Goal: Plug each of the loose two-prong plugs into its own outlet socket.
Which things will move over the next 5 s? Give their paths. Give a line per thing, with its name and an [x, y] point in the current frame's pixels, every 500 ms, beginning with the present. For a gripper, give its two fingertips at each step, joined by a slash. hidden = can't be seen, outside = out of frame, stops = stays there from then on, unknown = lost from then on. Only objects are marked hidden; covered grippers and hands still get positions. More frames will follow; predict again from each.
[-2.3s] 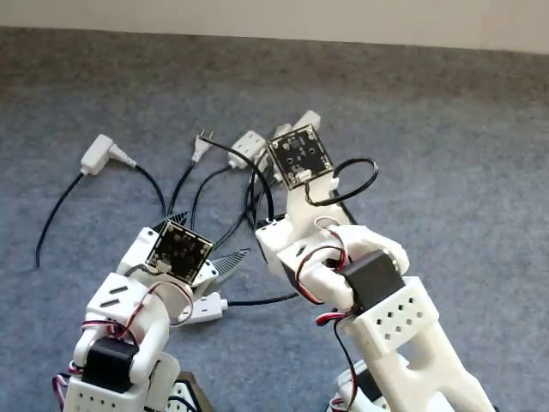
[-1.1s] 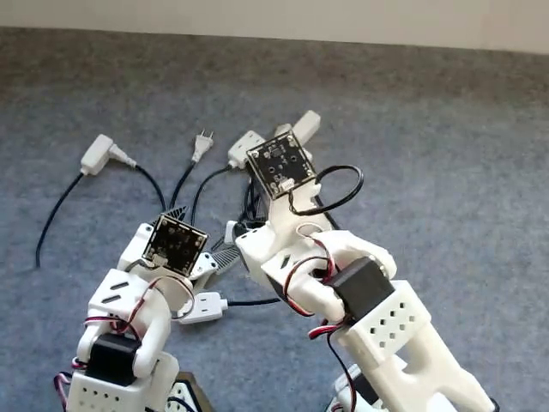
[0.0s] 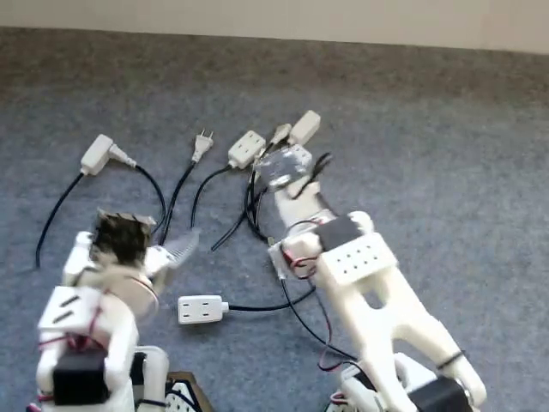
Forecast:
left gripper: [142, 214]/[200, 231] [77, 182]/[130, 193] [10, 157]/[53, 177] [7, 159]/[42, 178] [3, 161]/[30, 179] [0, 163]/[21, 179] [4, 165]/[26, 183] [29, 167]/[70, 192] [81, 173]/[141, 215] [129, 181]/[204, 237] [155, 205]/[224, 265]
right gripper: [278, 269]/[292, 259] [271, 284]/[296, 270] [272, 288]/[297, 273] [276, 287]/[296, 275] [281, 286]/[295, 277] [284, 286]/[294, 279] [280, 268]/[290, 261] [244, 240]/[254, 231] [222, 259]/[232, 249] [205, 274]/[214, 263] [213, 274]/[222, 262]

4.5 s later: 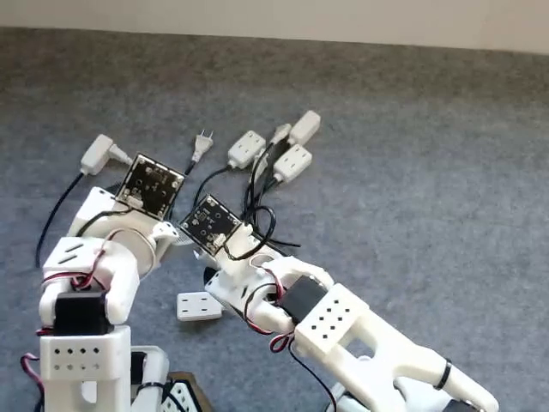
white two-prong plug with black cord: [208, 262] [214, 261] [226, 250] [244, 257] [233, 275] [226, 283] [219, 292] [213, 299] stops
left gripper: [129, 181]/[204, 237] [155, 205]/[224, 265] [160, 206]/[217, 257] [118, 189]/[181, 201] [36, 116]/[84, 138] [23, 127]/[58, 146] [10, 137]/[32, 155] [0, 146]/[11, 161] stops
right gripper: [205, 274]/[214, 263] [213, 274]/[222, 262] [226, 261]/[236, 250] [243, 269]/[252, 257] [224, 280]/[231, 269] [215, 287]/[222, 275] [207, 294]/[213, 282] [200, 299]/[206, 288] stops

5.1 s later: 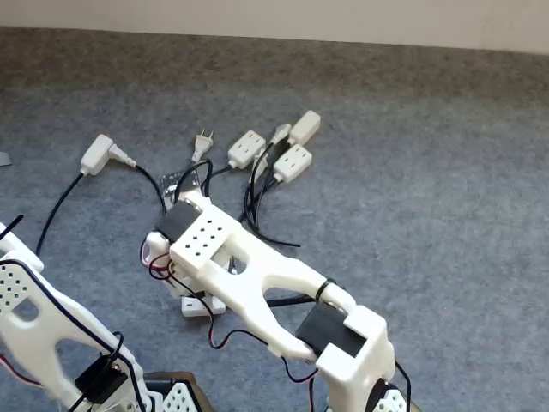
white two-prong plug with black cord: [215, 298] [215, 302] [217, 302] [219, 302] [219, 302] [219, 302] [216, 294] [211, 281] [98, 197] [3, 190] [13, 188]
white outlet socket with black cord: [205, 303] [205, 303] [211, 305] [216, 306] [216, 306] [216, 306] [214, 301] [209, 291] [98, 206] [13, 198] [23, 204]
left gripper: [0, 146]/[11, 161] [0, 146]/[11, 161] [0, 146]/[17, 163] [12, 145]/[41, 164] [124, 183]/[153, 221] [187, 256]/[195, 312] [195, 284]/[194, 333] [203, 278]/[204, 310] [90, 195]/[106, 218] [1, 190]/[22, 206] [11, 195]/[37, 211]
right gripper: [202, 298]/[208, 286] [202, 303]/[208, 291] [210, 274]/[224, 260] [259, 231]/[280, 218] [361, 254]/[381, 250] [370, 300]/[388, 296] [369, 302]/[387, 298] [368, 303]/[386, 299] [365, 303]/[383, 300] stops

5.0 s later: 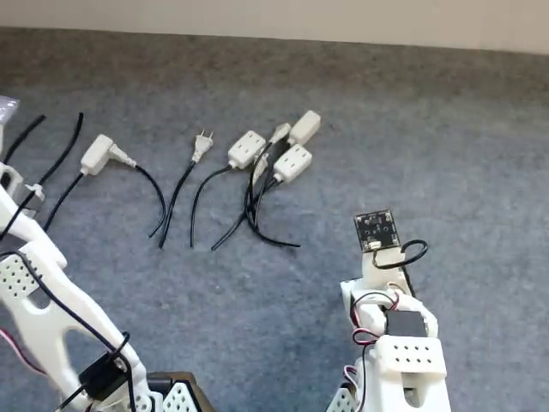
white outlet socket with black cord: [246, 150] [246, 150] [246, 150] [246, 150] [232, 179] [217, 208] [211, 246] [206, 286] [204, 315] stops
left gripper: [11, 195]/[37, 211] [85, 178]/[108, 197] [159, 161]/[180, 184] [233, 144]/[251, 170] [220, 170]/[231, 197] [208, 196]/[212, 224] [203, 233]/[205, 260] [201, 273]/[202, 299] [193, 258]/[195, 289] [180, 174]/[194, 201] [187, 144]/[207, 163]

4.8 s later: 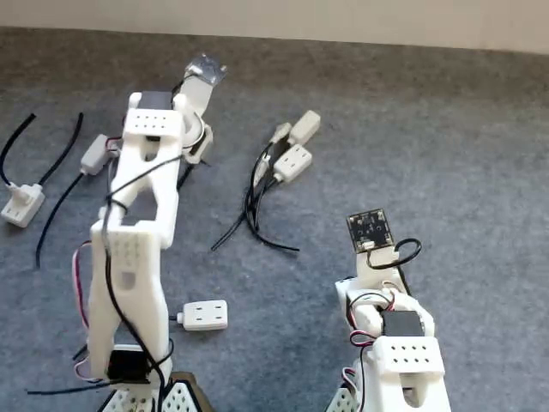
white two-prong plug with black cord: [202, 147] [197, 149] [228, 157] hidden hidden [295, 310] [295, 310] [295, 310] [294, 311] [290, 313] [289, 315]
left gripper: [185, 143]/[209, 165] [188, 146]/[203, 160] [223, 153]/[233, 164] [284, 244]/[287, 256] [295, 296]/[294, 326] [262, 222]/[268, 251] [139, 206]/[166, 232] [63, 254]/[96, 270] [51, 270]/[88, 278] stops
right gripper: [359, 306]/[377, 301] [359, 306]/[377, 301] [359, 306]/[377, 301] [389, 316]/[407, 316] [407, 323]/[425, 325] [398, 322]/[416, 323] [358, 304]/[377, 292] [300, 312]/[308, 287] [287, 324]/[291, 299] [284, 321]/[287, 308] [283, 322]/[287, 309]

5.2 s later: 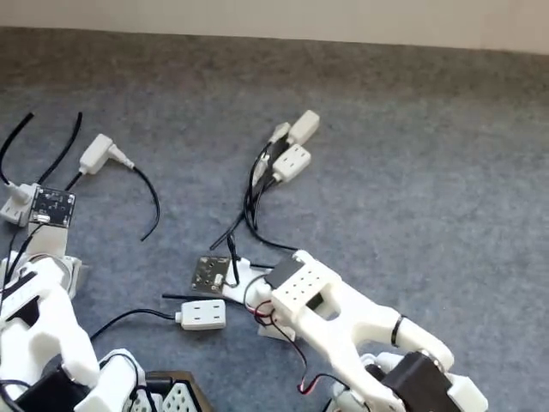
white two-prong plug with black cord: [289, 315] hidden [262, 198] [245, 213] [247, 226] [253, 239] [251, 249] hidden [263, 272] [236, 287] [216, 304]
left gripper: [51, 270]/[88, 278] [26, 245]/[60, 254] [103, 210]/[163, 231] [160, 215]/[229, 256] [172, 216]/[243, 262] [172, 216]/[245, 262] [167, 215]/[242, 258] [150, 213]/[219, 242] [93, 162]/[147, 188] [24, 135]/[63, 159] [0, 147]/[28, 166]
right gripper: [282, 323]/[287, 310] [244, 276]/[252, 266] [256, 208]/[269, 203] [238, 219]/[251, 211] [237, 232]/[250, 223] [241, 245]/[254, 235] [243, 257]/[255, 246] [265, 271]/[275, 260] [265, 275]/[275, 266] [226, 287]/[236, 279] [206, 303]/[217, 296]

